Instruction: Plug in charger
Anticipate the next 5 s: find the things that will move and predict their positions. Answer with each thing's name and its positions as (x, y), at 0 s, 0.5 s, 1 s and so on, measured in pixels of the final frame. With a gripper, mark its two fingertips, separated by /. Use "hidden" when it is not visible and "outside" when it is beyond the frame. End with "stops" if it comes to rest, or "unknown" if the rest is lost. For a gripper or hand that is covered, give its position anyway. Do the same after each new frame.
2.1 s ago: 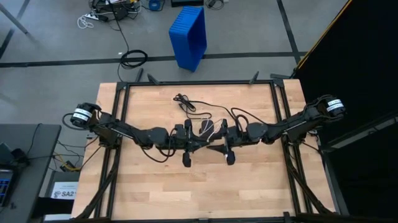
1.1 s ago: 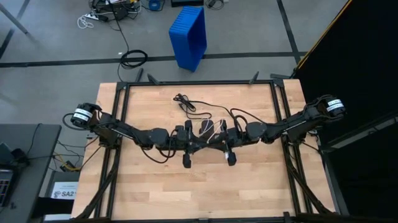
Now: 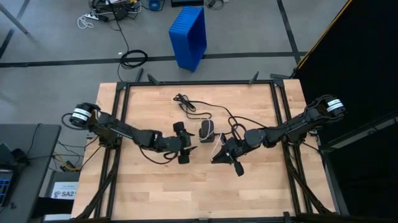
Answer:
pale pink charging cable: (211, 138) (210, 137) (211, 134) (202, 120) (191, 121) (191, 129) (190, 130) (190, 132) (188, 132) (185, 133) (182, 134)
robot's left gripper: (195, 135)/(197, 145) (198, 129)/(200, 138) (198, 127)/(198, 127) (184, 109)/(184, 109) (166, 115)/(166, 115) (167, 125)/(168, 126) (162, 107)/(164, 110) (169, 112)/(172, 118) (160, 127)/(163, 136) (196, 146)/(196, 158) (197, 149)/(196, 162)
robot's right gripper: (211, 162)/(211, 162) (211, 161)/(211, 161) (211, 162)/(211, 162) (212, 163)/(212, 163) (216, 162)/(216, 162) (221, 158)/(221, 158) (220, 156)/(220, 156) (221, 156)/(221, 156) (220, 154)/(220, 154) (218, 158)/(218, 158) (211, 157)/(211, 157)

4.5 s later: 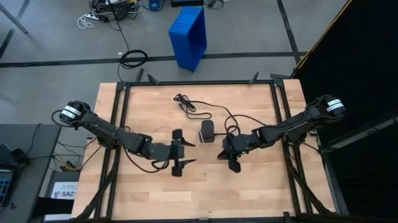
pale pink charging cable: (185, 133) (182, 134) (178, 135) stops
robot's left gripper: (196, 146)/(196, 158) (197, 149)/(196, 162) (195, 156)/(194, 167) (195, 154)/(195, 163) (198, 158)/(198, 166) (197, 161)/(197, 163) (198, 162)/(198, 162) (198, 159)/(198, 159) (198, 159)/(198, 159) (198, 156)/(198, 156) (197, 155)/(197, 155)
robot's right gripper: (218, 158)/(218, 158) (211, 157)/(211, 157) (199, 163)/(199, 163) (199, 162)/(199, 162) (198, 162)/(198, 162) (198, 162)/(198, 162) (199, 162)/(199, 162) (205, 160)/(204, 157) (222, 160)/(222, 151) (229, 162)/(230, 153) (230, 161)/(231, 153)

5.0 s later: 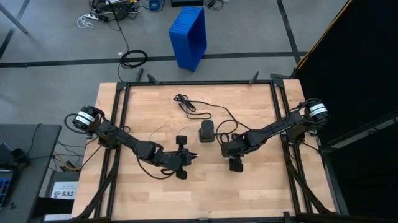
white charger adapter: hidden (229, 156) (229, 156) (229, 156) (224, 157) (218, 158) (212, 159) (212, 155) (213, 159) stops
robot's right gripper: (230, 161)/(231, 153) (227, 163)/(228, 156) (232, 161)/(233, 154) (230, 161)/(230, 153) (227, 160)/(227, 156) (221, 163)/(221, 160) (209, 162)/(208, 160) (209, 159)/(209, 156) (210, 162)/(210, 158) (207, 161)/(207, 158) (206, 160)/(206, 157)

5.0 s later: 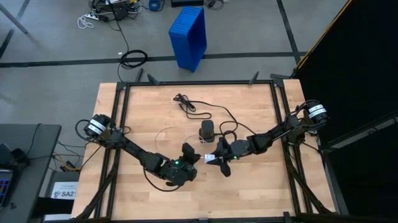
white charger adapter: (210, 159) (210, 158) (209, 158) (210, 160) (208, 158) (207, 156) (207, 155) (208, 155) (208, 157) (217, 167) (225, 173)
pale pink charging cable: (182, 139) (182, 139) (182, 140) (181, 141) (180, 142) (180, 144) (182, 144) (185, 144) (187, 144) (193, 143) (190, 146)
robot's left gripper: (202, 155)/(202, 155) (202, 155)/(202, 155) (202, 157)/(202, 157) (203, 159)/(203, 159) (203, 156)/(202, 158) (190, 159)/(191, 164) (185, 162)/(186, 167) (186, 152)/(187, 157) (189, 148)/(189, 150) (186, 140)/(186, 140) (170, 126)/(170, 126)
robot's right gripper: (206, 160)/(206, 157) (206, 159)/(206, 156) (205, 159)/(205, 156) (205, 160)/(205, 157) (204, 159)/(204, 156) (203, 162)/(202, 159) (204, 159)/(202, 156) (205, 159)/(203, 156) (206, 160)/(204, 157) (214, 172)/(211, 170) (223, 178)/(221, 174)

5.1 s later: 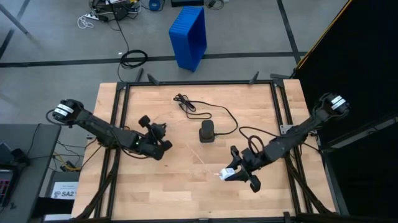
white charger adapter: (227, 173) (225, 162) (218, 157) (211, 153) (206, 150) (203, 149) (202, 148) (203, 150) (203, 151) (203, 151) (200, 156)
pale pink charging cable: (188, 147) (192, 138) (185, 135) (179, 132) (175, 130) (176, 129) (177, 131) (180, 134) stops
robot's left gripper: (167, 124)/(167, 124) (166, 127)/(167, 128) (179, 131)/(182, 139) (194, 142)/(196, 151) (198, 141)/(199, 150) (199, 141)/(200, 153) (201, 141)/(202, 154) (204, 145)/(204, 156) (204, 149)/(204, 156) (204, 149)/(204, 156) (201, 153)/(200, 160)
robot's right gripper: (225, 179)/(223, 175) (221, 165)/(221, 161) (214, 152)/(214, 148) (207, 154)/(206, 151) (203, 154)/(201, 151) (199, 151)/(198, 149) (200, 152)/(199, 150) (200, 153)/(199, 151) (201, 154)/(200, 152) (201, 154)/(199, 151) (205, 158)/(200, 153)

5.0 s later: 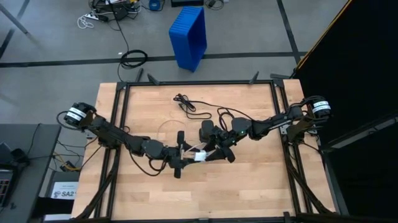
white charger adapter: (200, 156) (193, 155) (192, 148) (191, 142) (191, 137) (194, 135) (197, 134) stops
pale pink charging cable: (180, 138) (174, 134) (174, 132) (173, 130) (172, 128) (171, 128) stops
robot's left gripper: (201, 153)/(200, 160) (193, 150)/(193, 158) (190, 140)/(191, 145) (190, 137)/(191, 141) (191, 134)/(192, 139) (192, 135)/(193, 139) (189, 132)/(190, 144) (181, 137)/(183, 149) (177, 145)/(178, 156) (183, 152)/(182, 162) (187, 137)/(188, 148)
robot's right gripper: (205, 158)/(200, 153) (205, 159)/(201, 152) (205, 156)/(205, 147) (202, 148)/(203, 139) (189, 145)/(190, 135) (190, 142)/(190, 138) (195, 138)/(196, 135) (194, 134)/(194, 130) (194, 131)/(194, 127) (194, 129)/(195, 125) (194, 134)/(194, 130)

